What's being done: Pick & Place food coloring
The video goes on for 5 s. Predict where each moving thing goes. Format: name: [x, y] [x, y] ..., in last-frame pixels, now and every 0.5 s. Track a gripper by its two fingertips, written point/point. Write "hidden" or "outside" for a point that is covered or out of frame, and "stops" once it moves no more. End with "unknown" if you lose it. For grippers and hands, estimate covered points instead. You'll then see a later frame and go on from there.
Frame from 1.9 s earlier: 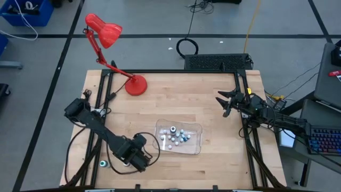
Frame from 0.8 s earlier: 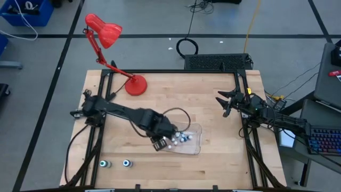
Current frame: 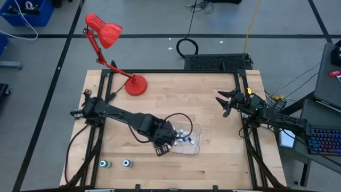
robot's left gripper: [160, 136]/[162, 140] [161, 138]/[162, 143] [163, 140]/[164, 144] [162, 141]/[164, 145] [163, 140]/[166, 148] [147, 138]/[156, 148] [139, 150]/[151, 160] [122, 162]/[135, 167] [121, 161]/[135, 167] [135, 162]/[143, 174] [130, 159]/[136, 171]

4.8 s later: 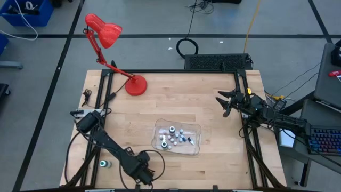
robot's left gripper: [130, 158]/[136, 171] [134, 160]/[139, 171] [140, 161]/[141, 164] [153, 151]/[153, 154] [159, 129]/[159, 133] [164, 119]/[164, 122] [166, 115]/[166, 118] [165, 116]/[165, 119] [165, 118]/[166, 121] stops
robot's right gripper: [215, 98]/[217, 93] [215, 98]/[217, 93] [215, 98]/[217, 93] [215, 97]/[218, 92] [216, 97]/[217, 93] [207, 109]/[207, 103] [183, 117]/[183, 108] [173, 125]/[172, 115] [173, 126]/[171, 116] [169, 127]/[167, 117] [168, 124]/[167, 114]

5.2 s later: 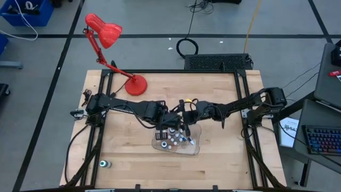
blue food coloring bottle: hidden hidden [170, 116] [175, 111] stops
robot's left gripper: [165, 119]/[165, 123] [165, 119]/[166, 123] [163, 107]/[166, 119] [153, 101]/[158, 109] [162, 107]/[164, 115] [167, 102]/[169, 110] [171, 108]/[171, 117] stops
robot's right gripper: [169, 125]/[167, 115] [168, 123]/[167, 118] [172, 118]/[171, 113] [179, 113]/[179, 108] stops

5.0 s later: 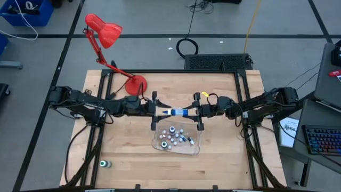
blue food coloring bottle: [176, 112] [177, 121] [179, 130] [180, 135] hidden hidden hidden hidden hidden [191, 134] [191, 134]
robot's left gripper: [172, 107]/[172, 115] [172, 108]/[172, 113] [168, 121]/[168, 127] [182, 133]/[181, 138] [186, 126]/[185, 131] [185, 129]/[185, 133] [184, 129]/[183, 133] [181, 129]/[181, 133] [185, 128]/[184, 136] [185, 122]/[184, 136] [148, 132]/[154, 146]
robot's right gripper: [181, 114]/[181, 109] [181, 114]/[181, 109] [185, 115]/[185, 101] [198, 111]/[198, 97] [203, 111]/[203, 97] stops

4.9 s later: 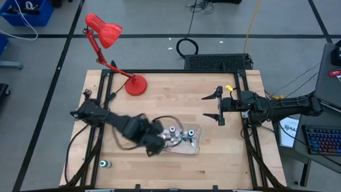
robot's left gripper: [153, 127]/[158, 141] [125, 154]/[137, 162] [104, 168]/[118, 171] [101, 163]/[115, 167] [96, 162]/[110, 165] [101, 162]/[114, 165] [100, 162]/[113, 167] [104, 163]/[110, 165] [114, 158]/[119, 160] [142, 143]/[146, 148] [171, 126]/[173, 132]
robot's right gripper: [203, 112]/[202, 98] [202, 113]/[202, 100] [203, 114]/[203, 100] [207, 118]/[206, 103] stops

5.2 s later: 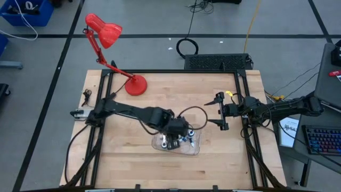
robot's left gripper: [176, 129]/[177, 134] [179, 139]/[180, 145] [177, 140]/[177, 146] [177, 141]/[178, 146] [181, 138]/[182, 151] [161, 118]/[167, 134] [154, 107]/[154, 122] [136, 106]/[135, 120] [133, 104]/[133, 118] [134, 102]/[135, 115] [134, 102]/[135, 115]
robot's right gripper: [206, 118]/[205, 104] [206, 118]/[205, 104] [206, 118]/[205, 104] [206, 118]/[205, 104] [206, 118]/[205, 104] [212, 118]/[210, 104] [215, 116]/[213, 102] [215, 115]/[214, 102] [218, 116]/[217, 103] [214, 116]/[214, 104] [213, 116]/[213, 105]

